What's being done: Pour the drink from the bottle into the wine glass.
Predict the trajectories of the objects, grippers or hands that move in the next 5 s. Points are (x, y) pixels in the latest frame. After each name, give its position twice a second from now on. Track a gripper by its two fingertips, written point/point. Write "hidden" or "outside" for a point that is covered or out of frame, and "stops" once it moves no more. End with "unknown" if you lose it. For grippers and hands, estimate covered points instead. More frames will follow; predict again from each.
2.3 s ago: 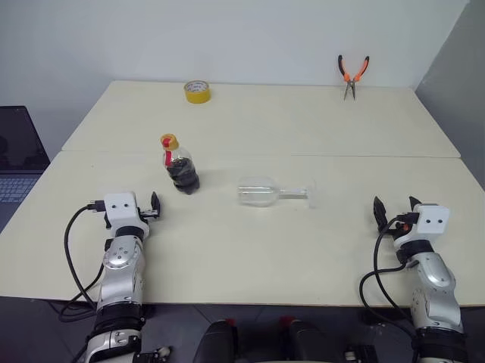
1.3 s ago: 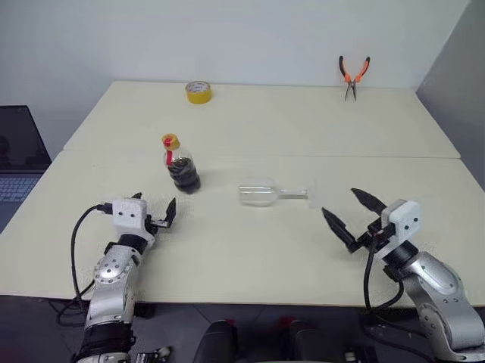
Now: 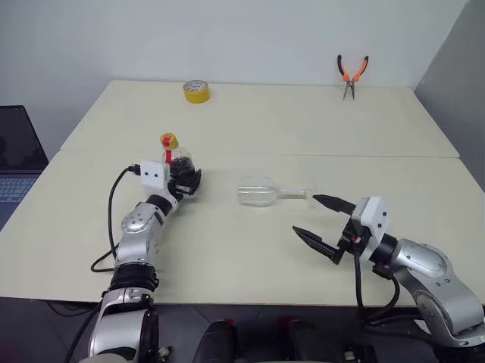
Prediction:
plastic bottle of dark drink: (180, 166) (184, 164) (213, 168) (230, 172) (231, 173) (232, 174) (231, 176) (226, 174) stops
yellow bottle cap: (168, 141) (175, 140) (212, 145) (237, 149) (239, 150) (241, 152) (240, 154) (233, 153) stops
left gripper: (167, 166)/(201, 169) (172, 164)/(201, 166) (201, 164)/(228, 170) (221, 166)/(244, 175) (221, 167)/(245, 176) (221, 169)/(244, 178) (219, 170)/(243, 180) (215, 169)/(238, 178) stops
right gripper: (293, 226)/(312, 197) (291, 206)/(314, 178) (265, 166)/(293, 144) (230, 150)/(260, 135) (227, 152)/(254, 139) (232, 155)/(248, 144) (235, 160)/(246, 146) (228, 166)/(248, 148) (218, 157)/(248, 142) (219, 153)/(240, 143) (221, 155)/(234, 146)

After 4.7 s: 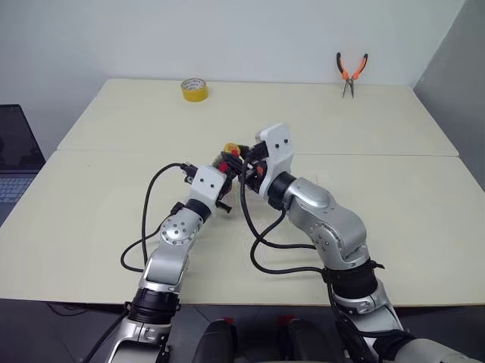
right gripper: (221, 153)/(236, 145) (221, 157)/(233, 146) (225, 162)/(248, 141) (218, 152)/(248, 132) (216, 154)/(245, 133) (224, 155)/(254, 135) (234, 160)/(261, 141) (229, 162)/(257, 142) (219, 155)/(248, 133) (221, 155)/(250, 134) (261, 148)/(291, 133)

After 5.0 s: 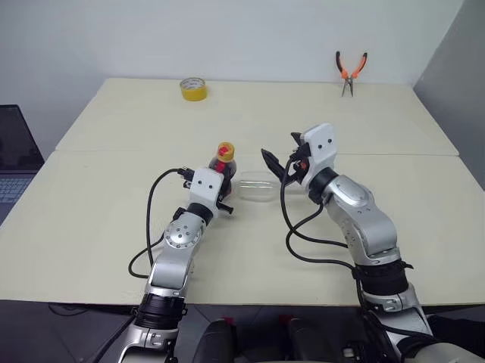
plastic bottle of dark drink: (221, 172) (223, 172) (223, 172) (226, 173) (224, 172) (224, 172) (224, 172) (224, 172) (224, 171) (197, 159) (200, 160)
yellow bottle cap: (226, 149) (228, 149) (229, 149) (231, 150) (229, 149) (229, 149) (229, 149) (232, 148) (257, 145) (333, 178) (362, 222)
left gripper: (209, 167)/(233, 175) (211, 167)/(235, 175) (211, 167)/(236, 175) (214, 168)/(238, 176) (211, 167)/(236, 175) (211, 167)/(236, 175) (211, 167)/(236, 175) (211, 167)/(236, 175) (211, 166)/(236, 174) (182, 160)/(210, 161) (185, 161)/(213, 163)
right gripper: (261, 148)/(291, 133) (212, 154)/(243, 130) (216, 150)/(246, 128) (225, 155)/(254, 134) (228, 156)/(257, 137) (219, 154)/(248, 137) (211, 154)/(239, 139) (222, 152)/(238, 143) (247, 149)/(263, 141) (322, 178)/(339, 175) (353, 219)/(368, 219)

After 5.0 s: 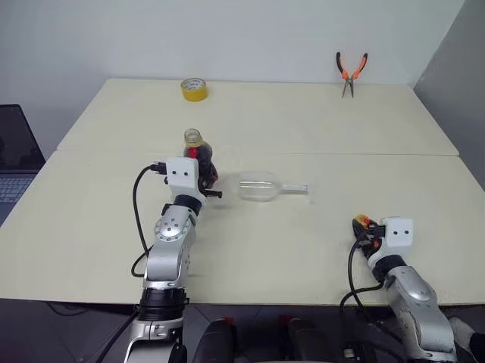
plastic bottle of dark drink: (200, 160) (199, 157) (191, 163) (177, 147) (177, 157) (177, 157) (177, 157) (174, 157) (170, 158) stops
yellow bottle cap: (362, 222) (357, 222) hidden hidden hidden (355, 221) hidden hidden hidden hidden (348, 219)
clear wine glass: (274, 188) (274, 188) (274, 188) (276, 188) (276, 186) (277, 181) (278, 177) (276, 171) (273, 165) (268, 146) (252, 149)
left gripper: (185, 161)/(213, 163) (184, 158)/(212, 160) (176, 162)/(203, 164) (161, 147)/(189, 149) (155, 154)/(190, 155) (157, 175)/(192, 175) (190, 190)/(218, 202) (206, 183)/(230, 201) (217, 173)/(240, 194) (212, 179)/(236, 197) (196, 196)/(213, 220)
right gripper: (353, 219)/(368, 219) (343, 222)/(375, 220) (286, 193)/(316, 172) (244, 191)/(271, 164) (245, 189)/(271, 163) (269, 201)/(294, 176) (276, 188)/(293, 159) (277, 176)/(288, 155) (276, 164)/(281, 157) (278, 154)/(283, 147) (252, 166)/(261, 163)

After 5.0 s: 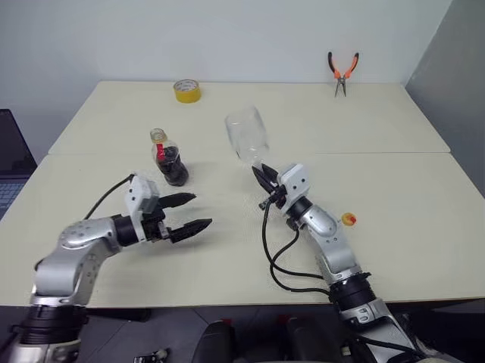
clear wine glass: (252, 149) (256, 166) (258, 169) (279, 180) (275, 177) (269, 173) (271, 173) (273, 174) stops
left gripper: (196, 196)/(213, 220) (197, 170)/(214, 198) (196, 168)/(211, 194) (196, 166)/(212, 192) (194, 168)/(210, 194) (191, 170)/(209, 195) (190, 173)/(210, 194) (189, 176)/(211, 194) (174, 174)/(202, 185) (158, 170)/(191, 176) (151, 162)/(187, 165)
right gripper: (252, 166)/(261, 163) (254, 178)/(264, 177) (254, 185)/(266, 180) (252, 197)/(282, 186) (253, 198)/(281, 185) (254, 201)/(278, 184) (261, 211)/(284, 192) (268, 220)/(291, 201) (273, 226)/(295, 202) (274, 225)/(296, 197) (275, 222)/(297, 192)

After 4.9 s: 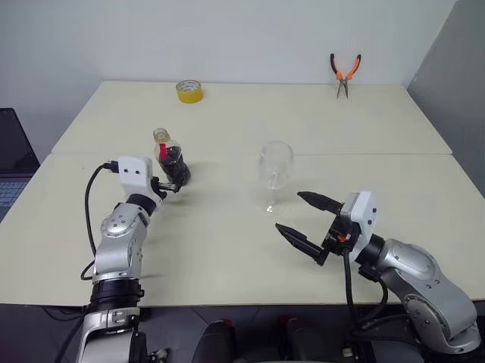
plastic bottle of dark drink: (170, 158) (175, 157) (190, 148) (233, 127) (245, 126) (254, 126) (257, 122) (258, 119) (258, 118) stops
left gripper: (149, 165)/(186, 168) (158, 155)/(191, 157) (176, 147)/(202, 154) (223, 121)/(242, 134) (239, 115)/(247, 128) (252, 110)/(255, 122) (254, 106)/(265, 112) (255, 102)/(268, 107) (254, 101)/(268, 106) (255, 98)/(268, 103) (254, 97)/(267, 101)
right gripper: (275, 223)/(297, 193) (274, 217)/(297, 188) (277, 211)/(302, 184) (280, 191)/(308, 166) (280, 188)/(308, 164) (278, 187)/(306, 164) stops

